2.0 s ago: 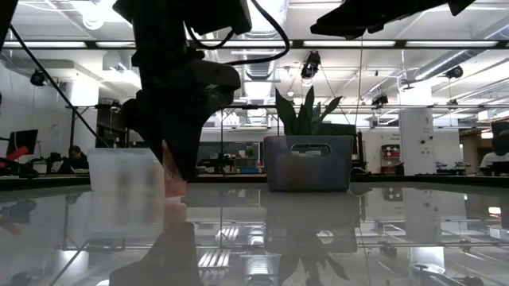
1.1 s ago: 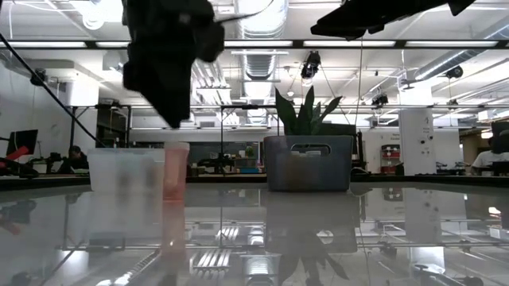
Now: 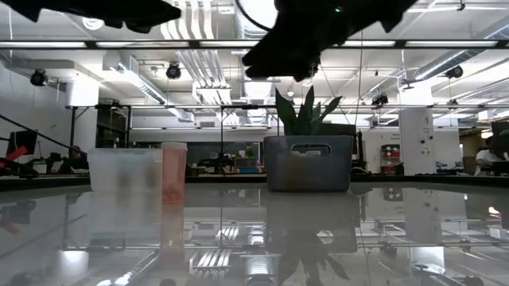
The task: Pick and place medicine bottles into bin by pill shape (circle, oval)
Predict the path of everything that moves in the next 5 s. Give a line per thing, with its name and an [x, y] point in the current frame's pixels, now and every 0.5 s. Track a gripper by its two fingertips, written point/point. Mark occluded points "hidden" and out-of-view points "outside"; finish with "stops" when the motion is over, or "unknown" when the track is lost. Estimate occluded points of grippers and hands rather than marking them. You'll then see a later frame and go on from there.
orange medicine bottle with white cap: [173, 172] [173, 172] [171, 172] [172, 172] [172, 172] [172, 172] [173, 170] [177, 158] [181, 146] [198, 126] [269, 83]
robot's left gripper: [182, 14]/[174, 10] [161, 10]/[152, 6] [160, 9]/[151, 4] [161, 6]/[152, 1] [161, 6]/[152, 1] [161, 7]/[152, 1] [161, 6]/[152, 1] [162, 1]/outside stops
robot's right gripper: [248, 59]/[250, 72] [208, 110]/[214, 115] [178, 132]/[185, 138] [169, 116]/[177, 127] [167, 115]/[176, 122] [163, 123]/[173, 128] [166, 140]/[176, 144] [166, 145]/[177, 149] [171, 148]/[176, 149] [191, 96]/[195, 101] [263, 68]/[267, 71]

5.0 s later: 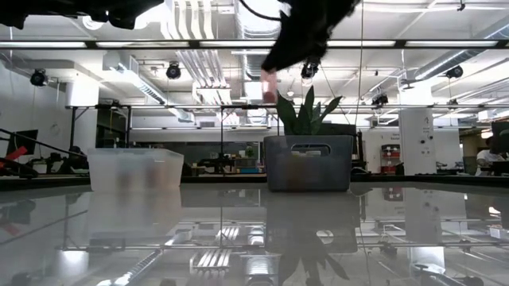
orange medicine bottle with white cap: [269, 83] [291, 120] [310, 155] [316, 167] stops
robot's left gripper: outside [164, 2]/outside [165, 4]/outside [165, 4]/outside [165, 4]/outside [165, 5]/[159, 0] [155, 16]/[148, 11] [139, 33]/[131, 27] [127, 40]/[119, 33] [127, 48]/[121, 42] [127, 50]/[121, 44]
robot's right gripper: [263, 68]/[267, 71] [299, 113]/[304, 116] [306, 143]/[311, 144] [306, 149]/[312, 150] [303, 133]/[310, 135] [295, 95]/[301, 98] [314, 80]/[316, 82] [341, 62]/[341, 64] [371, 41]/[370, 44] [391, 33]/[389, 35] [393, 46]/[392, 49]

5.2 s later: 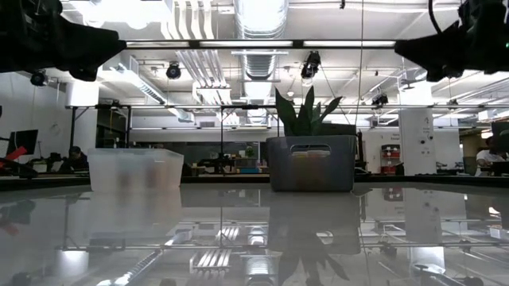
robot's left gripper: [127, 51]/[121, 44] [128, 54]/[121, 47] [130, 60]/[123, 54] [130, 63]/[124, 57] stops
robot's right gripper: [393, 60]/[391, 62] [391, 81]/[390, 82] [391, 92]/[390, 93] stops

